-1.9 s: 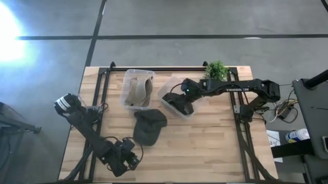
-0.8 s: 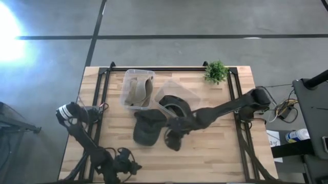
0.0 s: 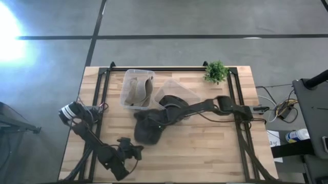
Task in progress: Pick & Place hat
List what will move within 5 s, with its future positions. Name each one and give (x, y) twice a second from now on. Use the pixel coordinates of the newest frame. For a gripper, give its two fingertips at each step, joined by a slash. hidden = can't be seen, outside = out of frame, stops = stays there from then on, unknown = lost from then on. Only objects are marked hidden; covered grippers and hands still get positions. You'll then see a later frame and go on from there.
dark gray baseball cap: (150, 126) (154, 142) (154, 141) (160, 147) (160, 154) (159, 156) (160, 154) (161, 153) (161, 152) (163, 147) (161, 142)
robot's left gripper: (142, 147)/(144, 147) (138, 143)/(140, 144) (142, 164)/(143, 165) (147, 160)/(148, 161) (147, 144)/(148, 144) (142, 165)/(144, 165) (143, 175)/(145, 175) (145, 168)/(149, 168) (151, 155)/(153, 155) (153, 152)/(153, 152) (152, 148)/(152, 148)
robot's right gripper: (153, 133)/(155, 130) (159, 148)/(161, 145) (158, 139)/(160, 136) (168, 149)/(170, 146) (162, 162)/(164, 160) (168, 151)/(170, 149) (167, 151)/(169, 149) (166, 152)/(168, 151) (166, 155)/(167, 153) (169, 151)/(170, 149) (183, 120)/(185, 118)

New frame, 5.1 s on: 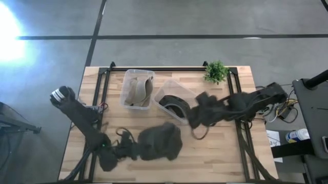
dark gray baseball cap: (160, 142) (169, 96) (174, 100) (175, 101) (176, 103) (176, 103) (176, 103) (176, 101) (179, 99) stops
black hat: (175, 106) (175, 106) (175, 106) (175, 106) (175, 106) (175, 106) (175, 106) (176, 104) (179, 100) stops
robot's left gripper: (151, 145)/(151, 145) (160, 99)/(160, 99) (167, 98)/(167, 98) (171, 93)/(174, 90) (169, 95)/(173, 93) (153, 108)/(157, 109) (159, 125)/(163, 125) (160, 108)/(164, 107) (162, 99)/(166, 98) (164, 116)/(167, 117) (152, 131)/(155, 133)
robot's right gripper: (189, 112)/(191, 110) (200, 93)/(202, 92) (200, 94)/(203, 93) (204, 96)/(207, 95) (204, 96)/(207, 95) (204, 99)/(207, 97) (202, 87)/(203, 87) (199, 97)/(199, 96) (201, 106)/(201, 106) (204, 111)/(204, 111) (190, 122)/(190, 122)

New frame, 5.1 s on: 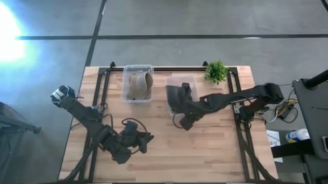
dark gray baseball cap: (179, 98) (177, 88) stops
black hat: (180, 99) (179, 90) stops
clear plastic bin: (182, 96) (180, 86) stops
robot's left gripper: (151, 133)/(154, 135) (135, 122)/(139, 122) (141, 117)/(144, 120) (167, 127)/(166, 130) (147, 106)/(146, 109) (130, 108)/(128, 111) (128, 102)/(128, 105) (131, 104)/(130, 107) stops
robot's right gripper: (186, 121)/(187, 120) (178, 107)/(178, 107) (187, 110)/(188, 110) (204, 114)/(204, 113) (201, 113)/(201, 112) (197, 106)/(197, 106) (193, 110)/(193, 110) (189, 114)/(190, 114) (187, 118)/(187, 117) (190, 119)/(190, 118) (200, 109)/(201, 108)

